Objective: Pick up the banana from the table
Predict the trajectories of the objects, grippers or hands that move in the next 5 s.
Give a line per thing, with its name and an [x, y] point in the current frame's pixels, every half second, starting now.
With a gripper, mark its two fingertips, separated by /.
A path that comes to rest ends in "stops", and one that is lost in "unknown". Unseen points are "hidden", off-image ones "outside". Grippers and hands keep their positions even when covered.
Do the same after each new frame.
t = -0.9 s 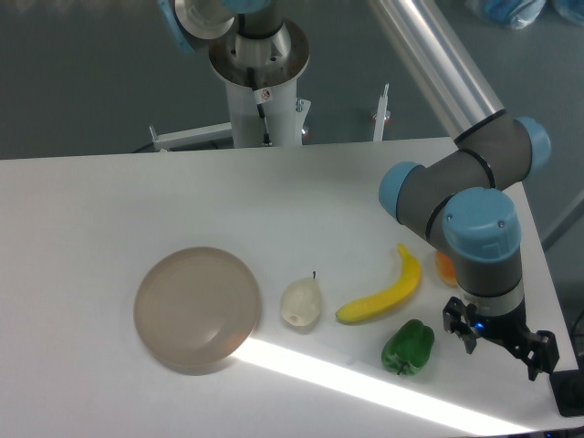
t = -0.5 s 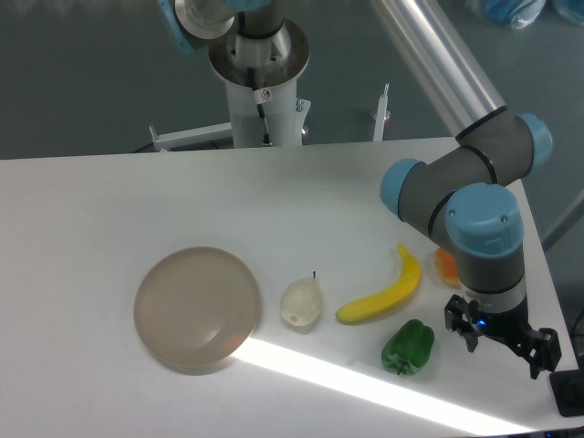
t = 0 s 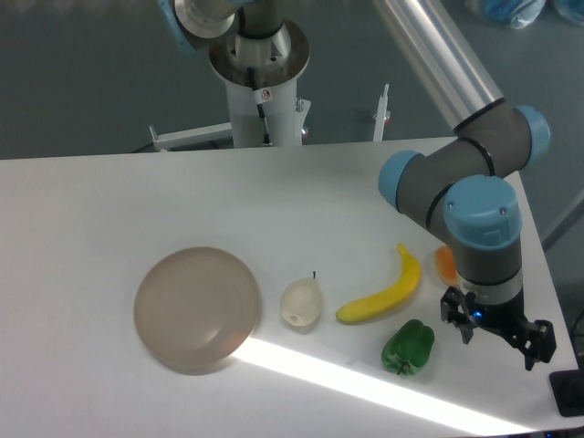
yellow banana: [387, 293] [387, 293] [387, 293] [387, 293] [387, 293] [387, 293] [386, 294] [385, 295] [398, 297] [417, 299] [435, 302]
gripper: [531, 366]/[472, 341] [508, 319]/[453, 294] [463, 296]/[415, 271] [431, 291]/[388, 268] [420, 292]/[378, 269] [420, 296]/[379, 271] [415, 296]/[380, 275] [407, 293]/[393, 284] [410, 290]/[401, 285] [453, 288]/[442, 283] [463, 294]/[453, 289]

